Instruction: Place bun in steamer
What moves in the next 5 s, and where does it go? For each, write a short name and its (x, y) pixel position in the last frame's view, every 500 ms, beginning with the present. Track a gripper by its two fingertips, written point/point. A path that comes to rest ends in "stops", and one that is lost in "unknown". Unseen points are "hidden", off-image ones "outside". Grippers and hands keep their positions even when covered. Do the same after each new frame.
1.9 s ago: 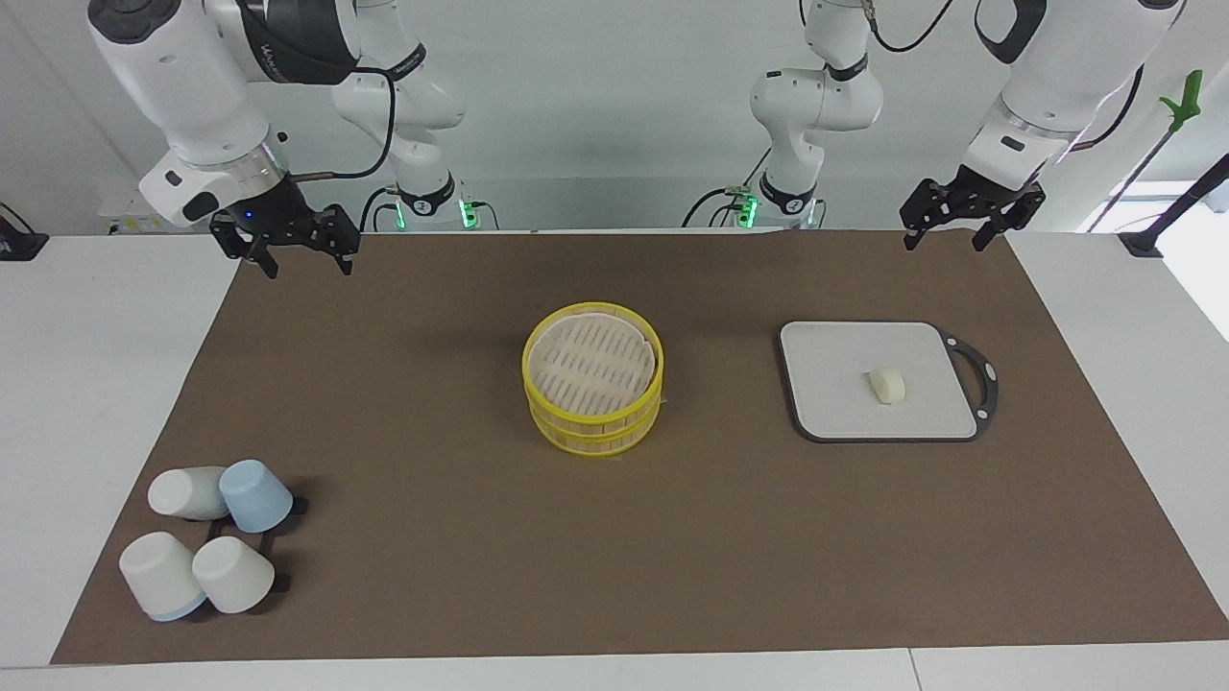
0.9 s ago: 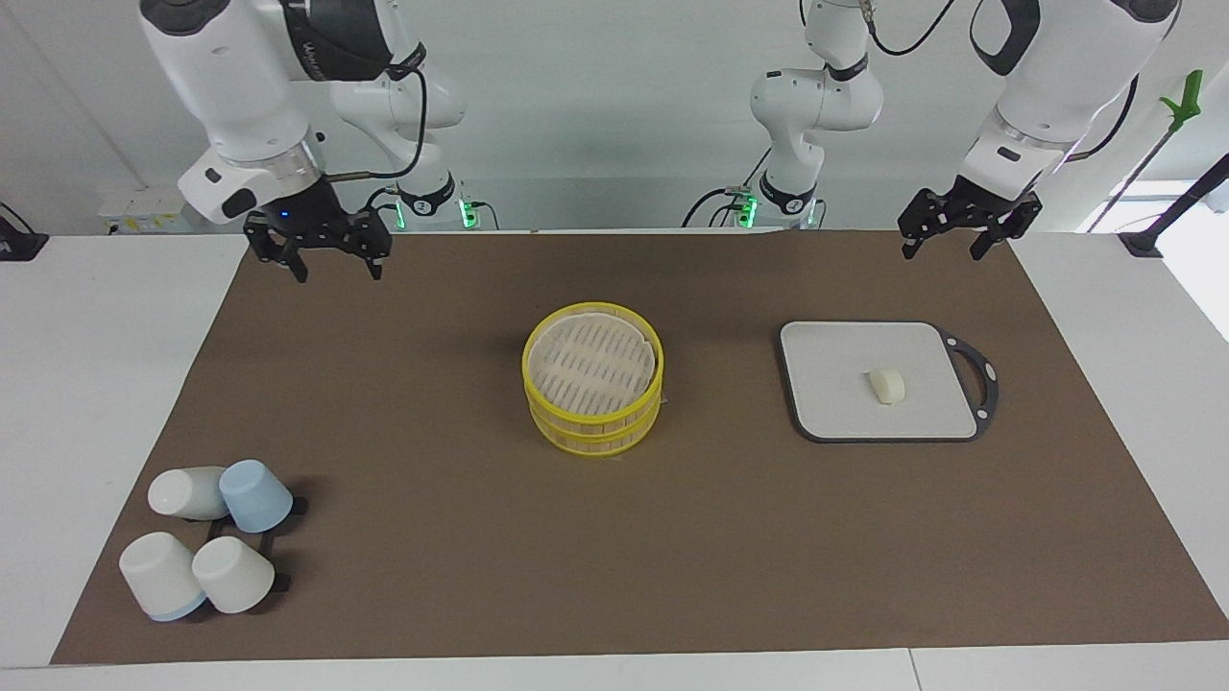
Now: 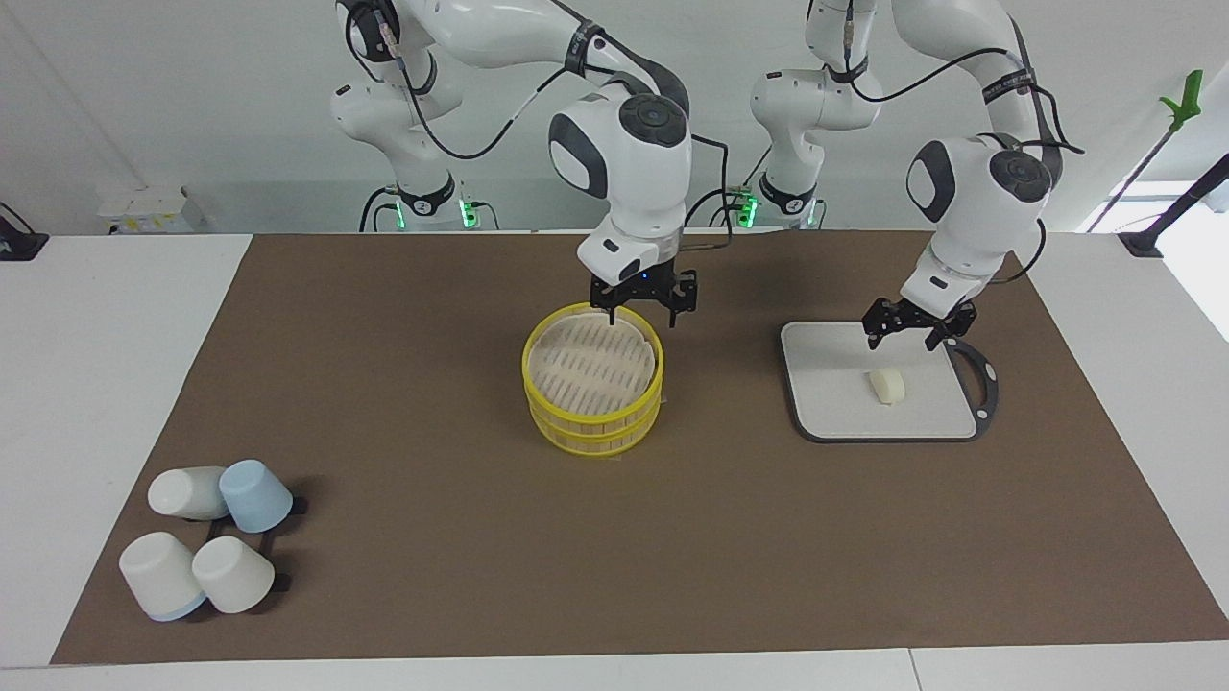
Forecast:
yellow-rimmed bamboo steamer lid: (593, 367) (593, 367) (593, 367) (593, 367) (581, 367) (492, 385) (382, 408) (355, 408) stops
small white bun: (887, 386) (887, 386) (888, 387) (889, 389) (892, 384) (880, 367) (747, 354) (652, 356) (613, 377) (605, 381) (603, 380)
robot's left gripper: (876, 348)/(929, 349) (874, 377)/(925, 377) (865, 387)/(914, 387) (877, 391)/(896, 391) (879, 390)/(896, 390) (871, 368)/(889, 367) (735, 354)/(759, 349) (631, 360)/(650, 357) (594, 385)/(611, 382) (582, 388)/(617, 381) (598, 366)/(649, 352)
robot's right gripper: (615, 324)/(669, 326) (636, 345)/(687, 347) (634, 354)/(682, 356) (636, 361)/(673, 363) (655, 363)/(660, 363) (577, 375)/(583, 375) (461, 396)/(468, 396) (432, 397)/(438, 397) stops

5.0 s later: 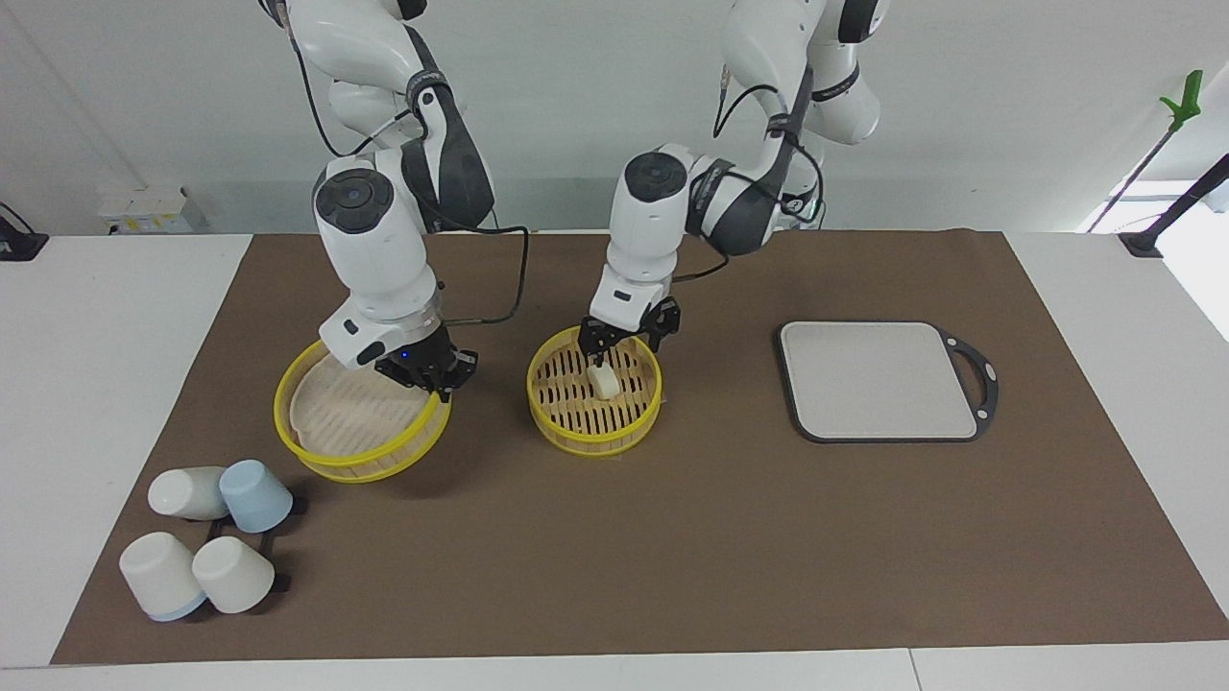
yellow-rimmed bamboo steamer lid: (361, 405) (431, 382) (539, 350) (579, 357) (594, 360) stops
robot's left gripper: (601, 364)/(652, 350) (740, 302)/(794, 288) (885, 273)/(940, 266) (913, 256)/(972, 251) (913, 248)/(974, 244) (914, 252)/(975, 250) (908, 249)/(972, 248) (921, 248)/(984, 246) stops
robot's right gripper: (438, 398)/(444, 398) (507, 377)/(512, 377) (609, 353)/(614, 354) (645, 361)/(650, 362) (661, 365)/(666, 366) (660, 372)/(665, 373) (658, 375)/(663, 376) (634, 367)/(675, 371) (505, 347)/(570, 346) (359, 333)/(432, 329) (299, 292)/(371, 291)

